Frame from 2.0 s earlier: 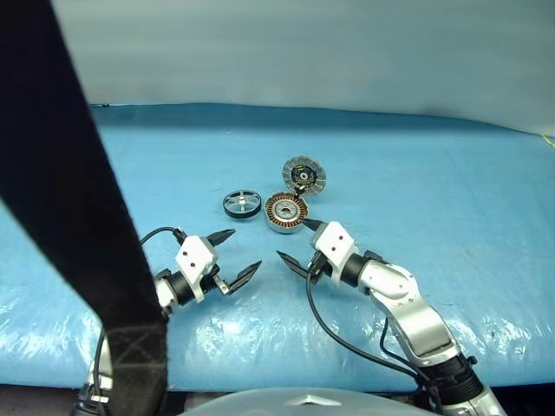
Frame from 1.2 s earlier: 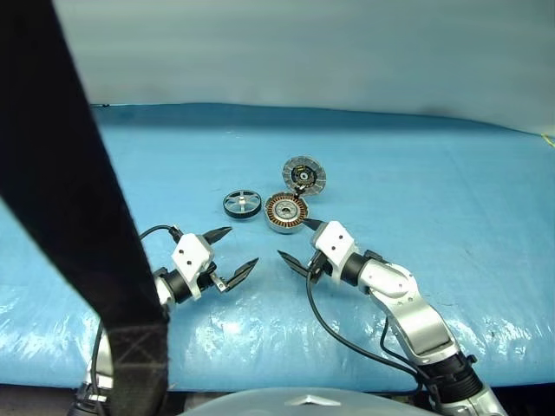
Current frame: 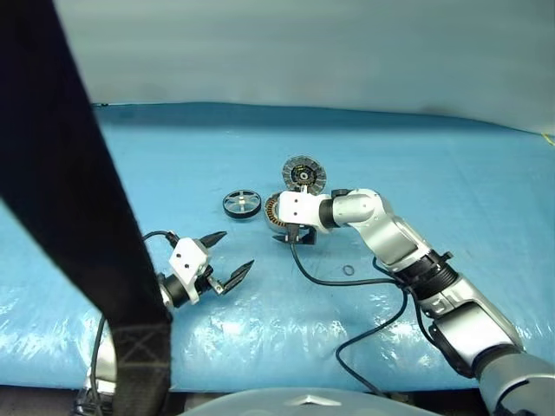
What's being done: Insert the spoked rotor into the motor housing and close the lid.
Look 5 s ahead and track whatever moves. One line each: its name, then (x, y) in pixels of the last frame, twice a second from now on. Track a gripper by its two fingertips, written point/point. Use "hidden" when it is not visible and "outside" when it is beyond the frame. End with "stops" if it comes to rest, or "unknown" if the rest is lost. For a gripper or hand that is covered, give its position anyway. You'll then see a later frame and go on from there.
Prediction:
motor housing with copper coils: (286, 212) (286, 212) (286, 212) (287, 215) (289, 232) (283, 265) (285, 266) (287, 268) stops
round metal motor lid: (304, 176) (304, 176) (304, 176) (304, 177) (300, 190) (285, 220) (289, 221) (292, 223) stops
left gripper: (227, 232)/(254, 260) (225, 237)/(253, 263) (228, 237)/(256, 265) (229, 238)/(257, 266) (231, 238)/(258, 265) (234, 238)/(261, 266) (236, 237)/(262, 266) (238, 238)/(264, 269) stops
right gripper: (277, 205)/(272, 237) (283, 211)/(279, 245) (287, 207)/(283, 239) (289, 213)/(289, 235) (291, 229)/(298, 251) (285, 262)/(299, 285) (286, 260)/(302, 298) (306, 257)/(303, 300) (351, 258)/(329, 281) (360, 257)/(335, 276) (356, 264)/(346, 270)

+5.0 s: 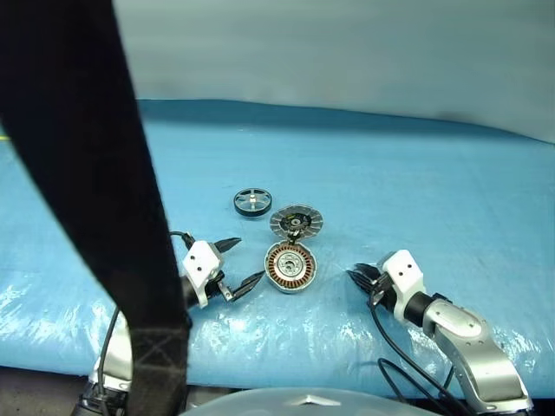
small ring washer: (356, 270) (310, 269) (290, 262) (286, 264) stops
left gripper: (241, 239)/(265, 271) (242, 238)/(266, 270) (240, 240)/(265, 270) (239, 242)/(264, 274) (241, 252)/(262, 289) (242, 250)/(262, 287) (242, 250)/(263, 285) (242, 250)/(263, 285) (241, 247)/(263, 283) (224, 223)/(249, 251) (214, 192)/(241, 215)
right gripper: (356, 264)/(346, 270) (310, 263)/(304, 275) (290, 255)/(284, 266) (284, 257)/(280, 270) (277, 257)/(274, 270) (278, 257)/(275, 270) (278, 255)/(273, 270) (277, 249)/(269, 271) (275, 258)/(277, 263) (275, 260)/(276, 265) (279, 262)/(280, 266)

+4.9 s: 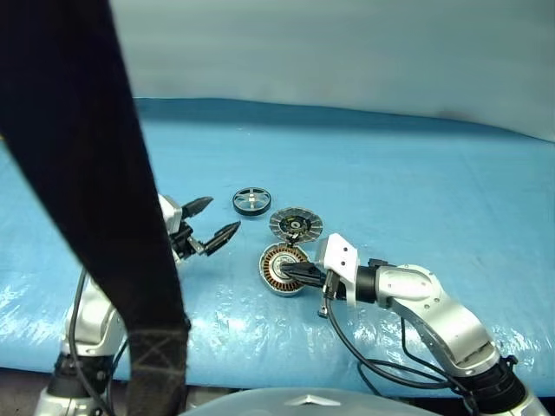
spoked rotor: (251, 201) (251, 201) (251, 200) (248, 198) (247, 199) (248, 199) (245, 198) (238, 207) (236, 216) stops
left gripper: (213, 198)/(241, 221) (219, 167)/(240, 193) (248, 185)/(262, 214) (257, 179)/(271, 205) (248, 178)/(254, 206) (243, 177)/(243, 206) (247, 183)/(238, 205) (236, 196)/(233, 202) (233, 203)/(230, 210) (228, 191)/(227, 207) (230, 187)/(230, 207)
right gripper: (280, 265)/(281, 269) (273, 250)/(274, 253) (293, 250)/(293, 254) (295, 252)/(295, 256) (290, 257)/(289, 261) (285, 265)/(285, 269) (287, 267)/(287, 270) (286, 264)/(286, 268) (283, 262)/(282, 267) (279, 260)/(278, 266) (277, 260)/(277, 265)

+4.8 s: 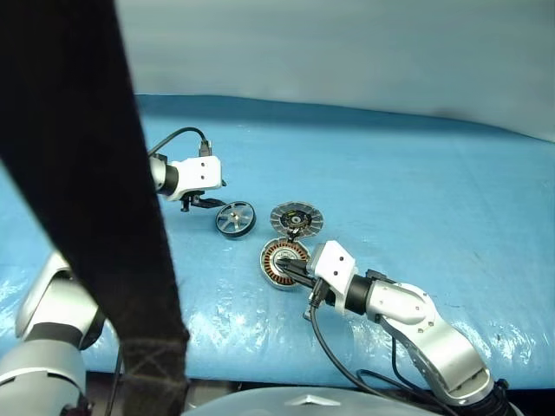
spoked rotor: (235, 219) (236, 219) (236, 221) (236, 225) (236, 227) (234, 228) (238, 233) (242, 238) (250, 244) (275, 253) (287, 256)
left gripper: (226, 185)/(226, 205) (237, 191)/(234, 211) (242, 198)/(238, 218) (242, 208)/(236, 227) (239, 215)/(232, 233) (238, 222)/(233, 237) (241, 225)/(236, 241) (244, 229)/(239, 244) (252, 233)/(246, 249) (276, 241)/(269, 259) (289, 245)/(284, 263)
right gripper: (277, 259)/(277, 264) (278, 262)/(278, 267) (280, 263)/(279, 268) (282, 264)/(281, 268) (283, 265)/(282, 269) (282, 266)/(282, 270) (287, 264)/(287, 268) (293, 261)/(293, 264) (303, 261)/(303, 265) (319, 271)/(318, 275) (318, 273)/(318, 276)

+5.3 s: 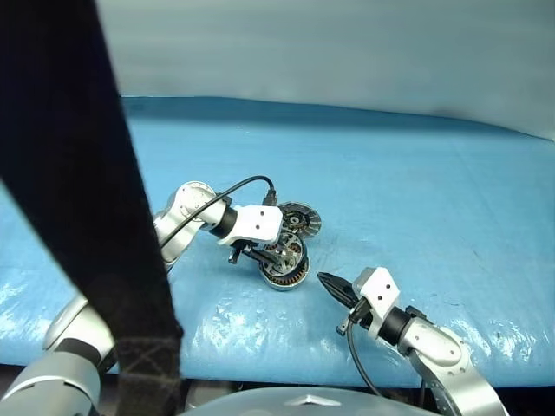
round metal motor lid: (297, 219) (297, 220) (297, 220) (296, 220) (295, 221) (296, 220) (296, 220) (296, 220) (293, 220) (289, 221) (284, 223)
left gripper: (284, 245)/(279, 263) (285, 245)/(280, 261) (285, 244)/(280, 260) (289, 241)/(281, 265) (294, 237)/(283, 270) (275, 232)/(275, 268) (254, 235)/(266, 267) (256, 231)/(270, 260) (252, 241)/(267, 270) (245, 258)/(258, 289) (239, 256)/(252, 286)
right gripper: (317, 272)/(317, 276) (317, 274)/(317, 278) (317, 276)/(317, 279) (316, 276)/(315, 279) (314, 276)/(314, 278) (301, 265)/(301, 268) (282, 247)/(282, 250) (303, 233)/(303, 237) (309, 220)/(309, 224) (300, 205)/(300, 209) (299, 210)/(299, 214)

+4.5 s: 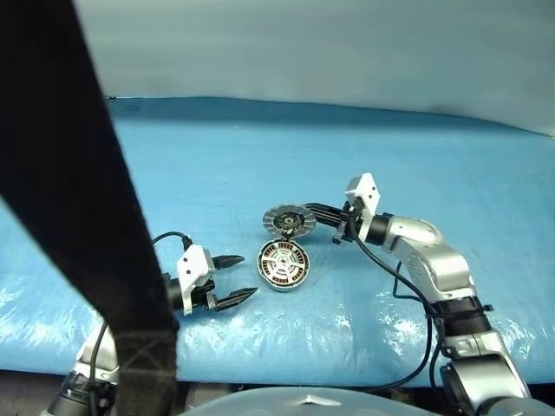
round metal motor lid: (289, 221) (284, 223) (280, 225) (279, 228) (277, 241) (273, 265) (274, 265) (275, 265) (276, 266) (278, 268) (280, 270)
left gripper: (245, 258)/(258, 289) (239, 256)/(252, 286) (234, 254)/(247, 284) (234, 256)/(248, 286) (232, 262)/(245, 292) (221, 260)/(235, 289) (222, 259)/(236, 288) (222, 258)/(236, 287) (222, 257)/(237, 285) (224, 256)/(239, 285) (229, 257)/(243, 287)
right gripper: (300, 205)/(300, 209) (299, 210)/(299, 214) (298, 215)/(298, 219) (294, 214)/(294, 217) (281, 229)/(280, 232) (282, 254)/(281, 261) (280, 248)/(274, 269) (278, 242)/(268, 277) (276, 244)/(265, 280) (278, 248)/(268, 279) (280, 250)/(272, 282)

